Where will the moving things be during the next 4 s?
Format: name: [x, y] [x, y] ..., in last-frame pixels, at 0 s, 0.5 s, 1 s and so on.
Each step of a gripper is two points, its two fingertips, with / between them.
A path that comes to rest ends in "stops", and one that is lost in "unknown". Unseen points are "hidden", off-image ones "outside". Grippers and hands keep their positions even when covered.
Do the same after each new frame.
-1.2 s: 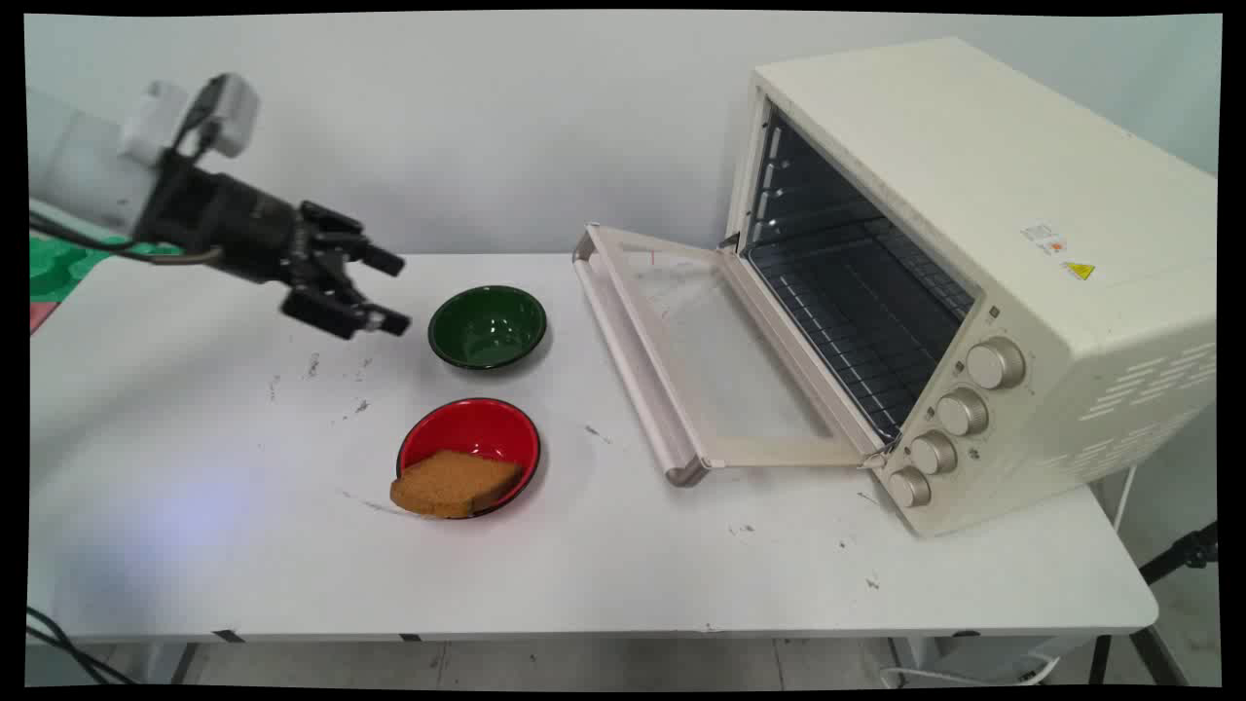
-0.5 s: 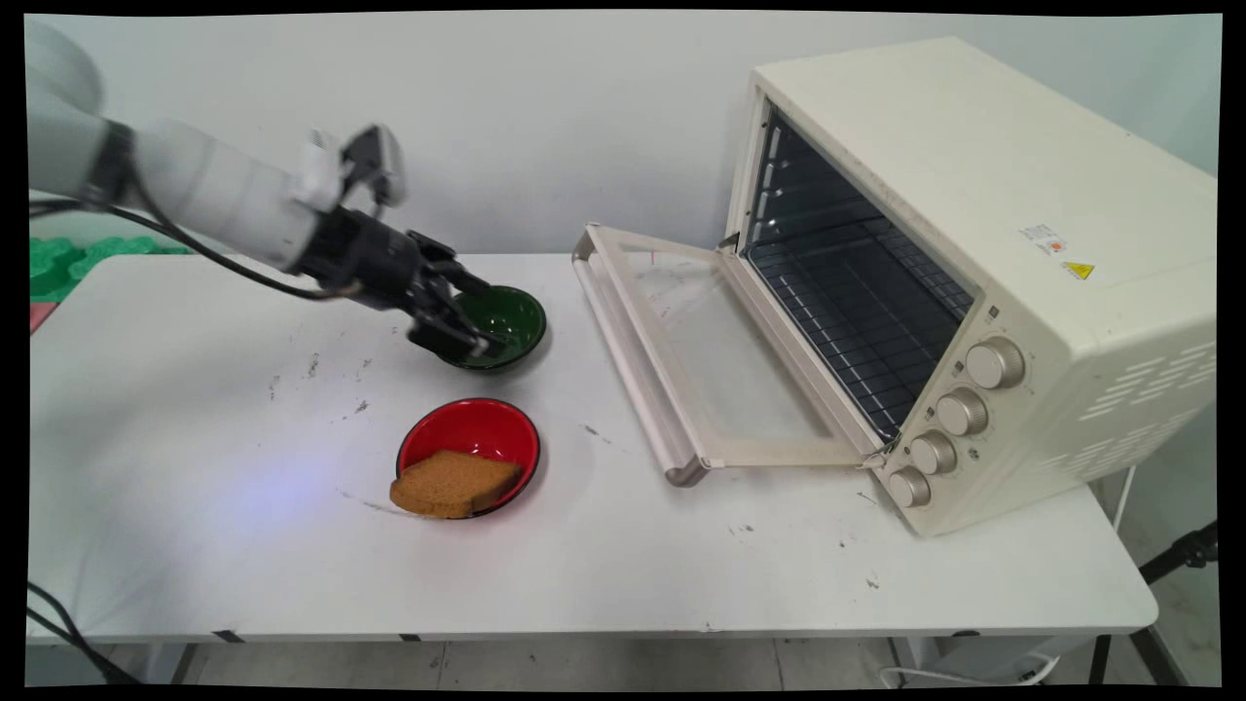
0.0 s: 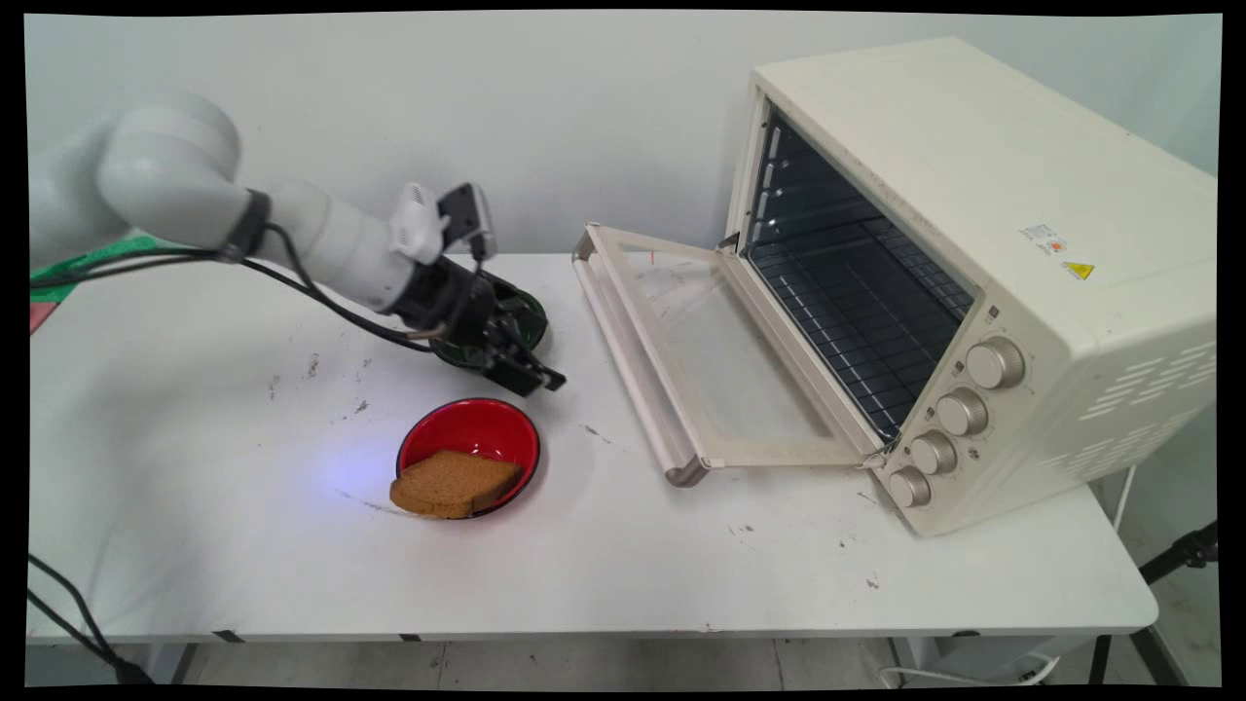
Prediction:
glass oven door with handle: [713, 350] [713, 350] [715, 347] [730, 324] [741, 307] stops
black robot gripper: [563, 382]/[543, 323] [595, 390]/[580, 343] [615, 369]/[608, 353] [639, 317]/[634, 308] [650, 269]/[647, 261] [646, 240]/[643, 232] [640, 221]/[638, 213] [624, 272]/[622, 264] [644, 292]/[641, 284]

